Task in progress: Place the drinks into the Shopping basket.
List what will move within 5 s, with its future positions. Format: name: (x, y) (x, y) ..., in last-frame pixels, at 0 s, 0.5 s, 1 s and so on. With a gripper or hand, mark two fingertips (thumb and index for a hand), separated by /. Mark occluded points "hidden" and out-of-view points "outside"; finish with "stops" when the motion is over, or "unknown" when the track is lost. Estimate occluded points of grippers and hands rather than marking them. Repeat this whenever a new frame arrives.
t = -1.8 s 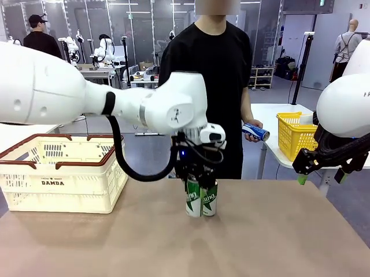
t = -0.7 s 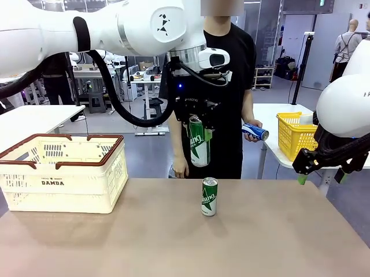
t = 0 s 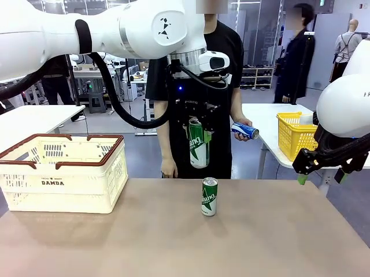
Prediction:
green and white soda can: (199, 143) (163, 120) (119, 106) (84, 111) (59, 121) (43, 124) (44, 124) (44, 125) (44, 130) (45, 149) (44, 169)
blue Pocari Sweat can: (245, 131) (237, 131) (228, 131) (220, 131) (214, 131) (212, 128) (221, 129) (228, 130) (232, 132) (226, 134) (217, 134)
hand on the left: (176, 177)/(172, 180) (171, 177)/(166, 181) (168, 178)/(163, 182) (170, 177)/(163, 182) (188, 149)/(191, 155) (204, 128)/(214, 134) (217, 126)/(226, 130) (226, 126)/(235, 131) (229, 127)/(238, 133) (222, 128)/(231, 134) (212, 129)/(222, 135)
hand on the right: (251, 124)/(247, 140) (243, 124)/(240, 140) (233, 124)/(231, 140) (224, 123)/(225, 139) (218, 122)/(222, 137) (210, 120)/(221, 133) (225, 120)/(229, 134) (234, 142)/(236, 150) (240, 157)/(242, 162) (243, 160)/(245, 165) (234, 161)/(236, 165)
robot's left gripper: (208, 139)/(192, 135) (174, 116)/(159, 112) (127, 100)/(112, 99) (91, 105)/(75, 106) (65, 117)/(48, 120) (51, 120)/(35, 121) (52, 121)/(36, 122) (52, 121)/(36, 122) (52, 122)/(36, 123) (52, 147)/(37, 148) (52, 167)/(38, 169)

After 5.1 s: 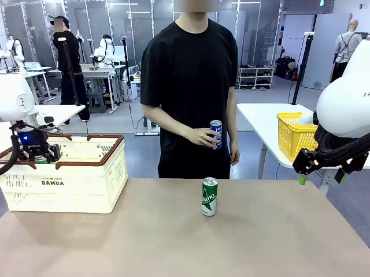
blue Pocari Sweat can: (216, 134) (209, 135) (204, 136) (203, 136) (210, 134) (219, 133) (233, 132) (240, 131) (248, 131) (253, 131) (254, 132)
hand on the left: (210, 129)/(220, 135) (204, 130)/(214, 135) (199, 130)/(209, 136) (198, 130)/(209, 136) (204, 129)/(215, 134) (207, 132)/(212, 139) (176, 177)/(170, 179) (178, 175)/(173, 178) (181, 173)/(176, 176) (184, 171)/(180, 174) (183, 171)/(179, 173)
hand on the right: (232, 160)/(233, 165) (224, 160)/(225, 165) (218, 159)/(219, 164) (218, 156)/(220, 160) (216, 128)/(215, 140) (217, 126)/(224, 140) (234, 124)/(240, 137) (242, 124)/(249, 137) (249, 124)/(257, 137) (255, 123)/(264, 136) (255, 125)/(265, 137)
robot's left gripper: (52, 170)/(37, 171) (55, 177)/(41, 178) (57, 177)/(43, 177) (58, 176)/(43, 177) (60, 177)/(39, 178) (57, 166)/(35, 166) (54, 158)/(31, 157) (54, 158)/(31, 157) (54, 158)/(31, 158) (51, 138)/(30, 136) (21, 139)/(10, 129)

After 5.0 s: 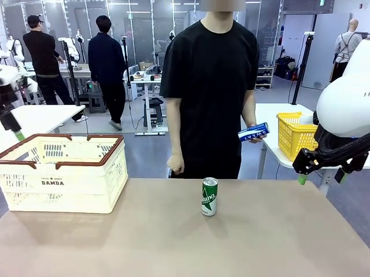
blue Pocari Sweat can: (254, 132) (249, 134) (243, 133) (240, 132) (239, 132) (240, 136) (242, 140) (244, 144) (258, 170) (276, 198) (279, 203)
hand on the left: (183, 171)/(179, 173) (175, 173)/(170, 175) (170, 175)/(165, 176) (167, 175)/(162, 176) (166, 174)/(161, 177) (165, 174)/(160, 176) (163, 173)/(159, 176) (162, 173)/(157, 176) (160, 171)/(156, 173) (159, 164)/(154, 166) (165, 162)/(162, 165)
hand on the right: (255, 125)/(265, 137) (250, 127)/(260, 138) (243, 126)/(254, 137) (239, 126)/(251, 136) (237, 126)/(250, 136) (238, 130)/(251, 140) (239, 134)/(253, 143) (242, 137)/(255, 147) (251, 164)/(268, 171) (265, 191)/(285, 199) (257, 177)/(273, 186)
robot's left gripper: (21, 139)/(10, 129) outside outside outside/(6, 150) (56, 150)/(73, 129) (117, 149)/(130, 131) (124, 149)/(137, 132) (132, 154)/(144, 137) (170, 164)/(179, 148) (195, 171)/(202, 156) (180, 166)/(188, 151)

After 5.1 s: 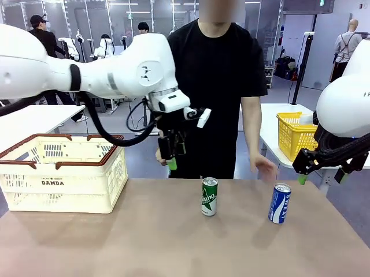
hand on the left: (166, 162)/(164, 165) (190, 168)/(186, 172) (183, 168)/(179, 171) (177, 167)/(173, 170) (174, 169)/(170, 172) (171, 170)/(167, 173) (162, 174)/(158, 176) (155, 174)/(150, 176) (147, 175)/(142, 177) stops
hand on the right: (254, 172)/(269, 181) (242, 133)/(245, 140) (282, 123)/(287, 127) (309, 117)/(314, 119) (277, 126)/(282, 128) (245, 135)/(250, 138) (226, 149)/(231, 153) outside outside outside outside
robot's left gripper: (173, 167)/(181, 153) (154, 185)/(163, 170) (175, 179)/(183, 164) (200, 175)/(207, 161) (205, 176)/(212, 162) (205, 174)/(212, 160) (205, 175)/(212, 161) (207, 180)/(214, 166) (208, 190)/(215, 176) (207, 196)/(213, 182) (208, 196)/(213, 185)

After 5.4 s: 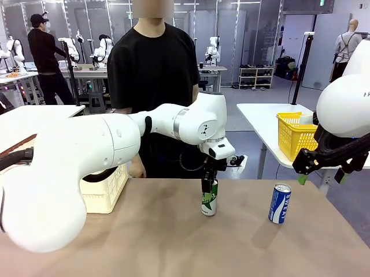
green and white soda can: (209, 197) (209, 197) (208, 177) (194, 152) (192, 148) (191, 150) (172, 141) (132, 125) (100, 122) (87, 132) (83, 138)
blue Pocari Sweat can: hidden hidden hidden (213, 147) (223, 148) (235, 151) (243, 153) (244, 155) (240, 157) (233, 158) (226, 158)
hand on the left: (145, 175)/(140, 178) (148, 176)/(143, 178) (150, 176)/(146, 178) (156, 175)/(151, 178) (166, 176)/(161, 178) (175, 176)/(170, 178) (182, 176)/(178, 178) (179, 174)/(174, 176) (171, 171)/(166, 173) (162, 170)/(158, 172) (156, 171)/(152, 173)
hand on the right: outside outside outside (215, 153)/(219, 152) (225, 154)/(230, 153) (236, 157)/(241, 157) (243, 160)/(248, 160) (244, 163)/(250, 164) (239, 165)/(246, 165) (232, 166)/(239, 167) (225, 166)/(232, 167)
robot's left gripper: (210, 194)/(212, 189) (210, 193)/(212, 189) (207, 177)/(210, 168) (193, 150)/(197, 142) (190, 145)/(194, 137) (190, 149)/(194, 141) (173, 142)/(177, 134) (131, 118)/(133, 111) (98, 119)/(99, 113) (83, 132)/(84, 125) (80, 140)/(82, 132)

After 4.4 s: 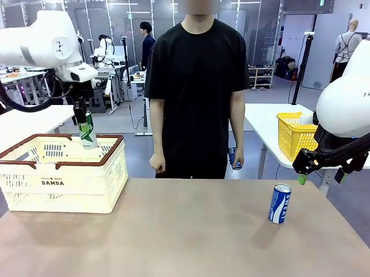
green and white soda can: (87, 130) (84, 137) (83, 142) (78, 149) hidden hidden hidden hidden hidden hidden hidden
blue Pocari Sweat can: (235, 158) (227, 158) (220, 156) (215, 155) (213, 155) (211, 154) (209, 153) (212, 154) (210, 154) stops
hand on the left: (164, 170)/(159, 172) (157, 170)/(153, 173) (152, 172)/(147, 175) (148, 173)/(143, 176) (146, 173)/(141, 176) (144, 173)/(139, 176) (142, 174)/(138, 177) (148, 174)/(143, 177) (150, 174)/(145, 177) (152, 173)/(147, 176) (156, 171)/(151, 176)
hand on the right: (234, 166)/(240, 167) (227, 166)/(233, 167) (220, 164)/(227, 165) (215, 162)/(222, 163) (213, 162)/(220, 162) (211, 161)/(219, 161) (209, 160)/(217, 160) (211, 160)/(220, 160) (209, 160)/(218, 160) (207, 159)/(216, 160) (209, 156)/(218, 157)
robot's left gripper: (85, 130)/(86, 123) (79, 140)/(81, 132) (81, 140)/(83, 132) (77, 149)/(81, 141) (69, 160)/(73, 152) (66, 172)/(70, 163) (63, 176)/(67, 168) (64, 178)/(68, 169) (65, 178)/(71, 168) (64, 176)/(72, 164) (60, 174)/(69, 161)

